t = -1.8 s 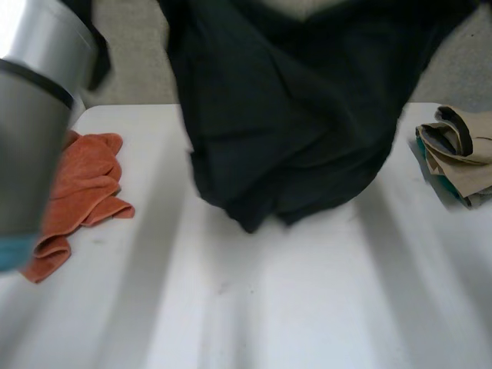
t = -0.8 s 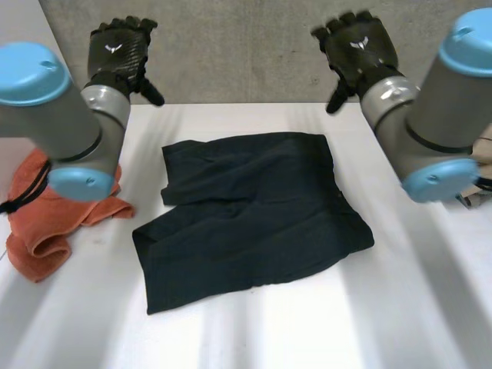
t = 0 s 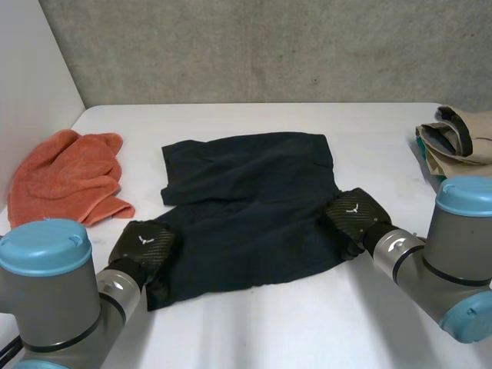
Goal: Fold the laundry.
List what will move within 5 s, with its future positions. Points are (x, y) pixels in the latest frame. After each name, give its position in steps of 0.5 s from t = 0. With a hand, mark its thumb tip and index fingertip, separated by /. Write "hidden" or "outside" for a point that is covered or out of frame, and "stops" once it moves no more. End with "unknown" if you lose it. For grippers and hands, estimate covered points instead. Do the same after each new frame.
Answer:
dark navy shorts: (246, 217) (257, 198) (268, 179) (278, 160) (274, 181) (271, 201) (289, 250) (308, 208) (316, 199) (319, 198) (325, 214)
left robot hand: (165, 292)/(175, 246) (172, 227)/(181, 188) (180, 161)/(188, 131) (188, 96)/(194, 73) (178, 188)/(192, 156) (168, 281)/(191, 240) (207, 259)/(209, 236) (242, 143)/(259, 97) (244, 150)/(266, 90) (228, 169)/(251, 109) (220, 165)/(238, 86)
right robot hand: (342, 250)/(324, 219) (348, 201)/(334, 173) (354, 152)/(344, 127) (360, 104)/(354, 81) (359, 174)/(346, 149) (357, 244)/(338, 218) (398, 281)/(376, 253) (392, 176)/(378, 135) (397, 180)/(384, 136) (411, 227)/(398, 196) (351, 192)/(332, 149)

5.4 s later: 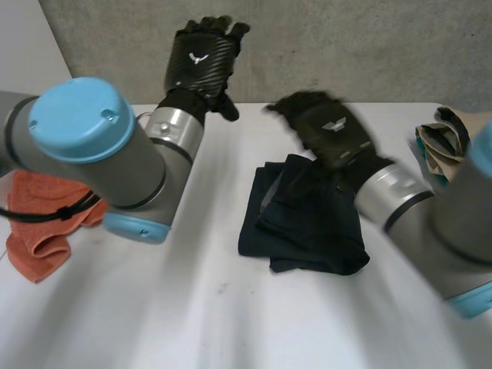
dark navy shorts: (305, 218) (305, 218) (290, 217) (286, 215) (300, 189) (369, 86) (469, 104) (463, 123) (461, 132) stops
left robot hand: (234, 117)/(247, 27) (311, 221)/(338, 164) (260, 207)/(277, 169) (273, 151)/(311, 70) (285, 165)/(330, 83) (286, 113)/(336, 6) (286, 142)/(332, 43) (281, 134)/(327, 51) (234, 10)/(265, 0) (53, 174)/(59, 119) (65, 146)/(72, 127)
right robot hand: (292, 192)/(269, 108) (374, 209)/(371, 142) (332, 234)/(321, 191) (312, 256)/(291, 201) (316, 206)/(306, 165) (388, 62)/(381, 27) outside outside outside (364, 252)/(332, 184) (366, 250)/(335, 182)

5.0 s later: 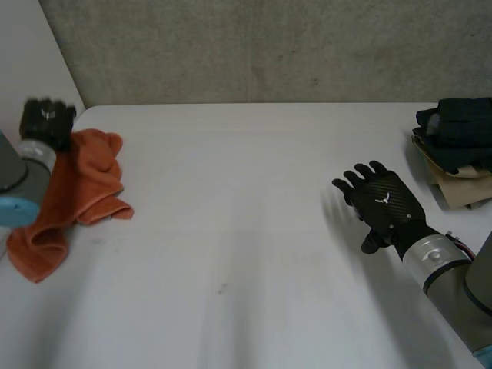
orange towel: (65, 197) (221, 187) (259, 217) (259, 215) (271, 216) (300, 228) (307, 240) (303, 234) (295, 226) (293, 230) (291, 234)
yellow and black reacher tool: hidden hidden hidden (373, 32) (375, 64) (379, 83) (388, 99) (378, 101) (351, 96) (363, 91) (376, 87)
left robot hand: (65, 146)/(72, 127) (243, 145)/(254, 111) (234, 229)/(256, 168) (199, 246)/(220, 201) (231, 230)/(247, 194) (248, 245)/(259, 188) (222, 247)/(226, 182) (247, 281)/(256, 215) (277, 283)/(288, 223) (269, 248)/(283, 206) (261, 214)/(277, 188)
right robot hand: (366, 250)/(335, 182) (384, 237)/(358, 168) (370, 246)/(350, 179) (325, 248)/(307, 200) (310, 217)/(296, 183) (300, 209)/(279, 161) (321, 222)/(294, 156) (359, 226)/(342, 181) (333, 249)/(325, 212) (323, 256)/(316, 218) (313, 262)/(307, 224)

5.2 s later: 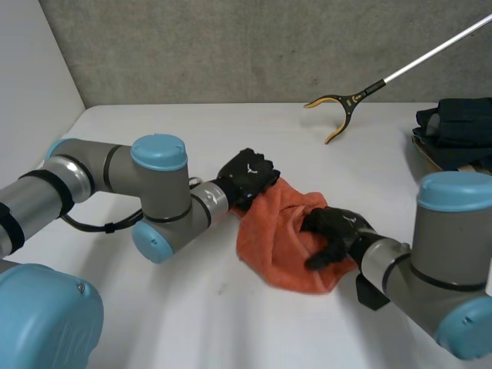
orange towel: (291, 235) (271, 238) (252, 240) (239, 228) (243, 139) (249, 113) (254, 142) (259, 170) (248, 160) (227, 123) (259, 171)
yellow and black reacher tool: (381, 85) (378, 83) (375, 82) (287, 92) (387, 37) (420, 14) (378, 21) (336, 28) (371, 26) (457, 17) (413, 60)
left robot hand: (258, 200)/(275, 181) (237, 266)/(262, 218) (216, 331)/(248, 255) (214, 230)/(232, 175) (176, 79)/(185, 53) (146, 43)/(154, 26) (128, 91)/(137, 71) (109, 138)/(120, 115) (103, 111)/(114, 86) (106, 32)/(114, 9) (134, 159)/(143, 135)
right robot hand: (309, 265)/(304, 227) (326, 243)/(316, 213) (342, 220)/(329, 198) (313, 178)/(292, 148) (345, 96)/(332, 67) (368, 84)/(357, 56) (373, 125)/(361, 98) (378, 165)/(364, 141) (382, 142)/(368, 117) (384, 75)/(374, 50) (363, 178)/(349, 151)

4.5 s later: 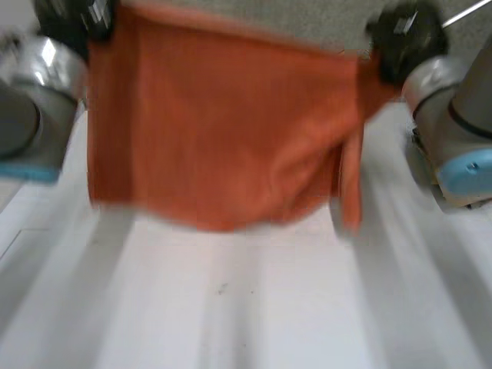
orange towel: (227, 123) (259, 171) (274, 189) (270, 207) (254, 223) (251, 211) (240, 202) (250, 125) (271, 98) (284, 189) (285, 193)
yellow and black reacher tool: (457, 17) (413, 60) (395, 73) (365, 109) (370, 108) (429, 31) hidden hidden hidden hidden hidden
left robot hand: (106, 32)/(114, 9) (134, 159)/(143, 135) (130, 181)/(139, 156) (124, 181)/(131, 156) (124, 184)/(132, 159) (113, 168)/(121, 141) (92, 142)/(100, 115) outside outside (129, 179)/(136, 155) (119, 185)/(127, 160)
right robot hand: (384, 75)/(374, 50) (363, 178)/(349, 151) (398, 221)/(378, 175) (420, 248)/(397, 197) (402, 261)/(381, 224) (396, 237)/(379, 209) (435, 208)/(414, 185) (469, 107)/(446, 91) (443, 94)/(426, 75) (410, 237)/(392, 194) (430, 244)/(409, 205)

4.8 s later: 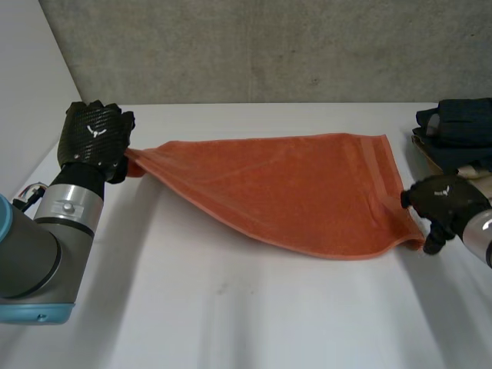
orange towel: (288, 192) (280, 195) (277, 220) (276, 221) (275, 211) (275, 211) (337, 224) (265, 221) (261, 223) (256, 225) (253, 226)
left robot hand: (123, 173)/(130, 149) (114, 202)/(123, 177) (110, 224)/(123, 200) (135, 190)/(148, 160) (145, 186)/(156, 129) (142, 200)/(153, 128) (136, 193)/(146, 118) (135, 187)/(145, 109) (163, 178)/(175, 98) (190, 169)/(205, 87) (235, 184)/(256, 108)
right robot hand: (428, 251)/(404, 204) (431, 235)/(415, 208) (431, 233)/(412, 211) (408, 197)/(393, 169) (414, 222)/(397, 180) (440, 229)/(429, 208) outside (227, 246)/(196, 213) (253, 224)/(228, 174) (279, 202)/(261, 135) (298, 207)/(283, 137)

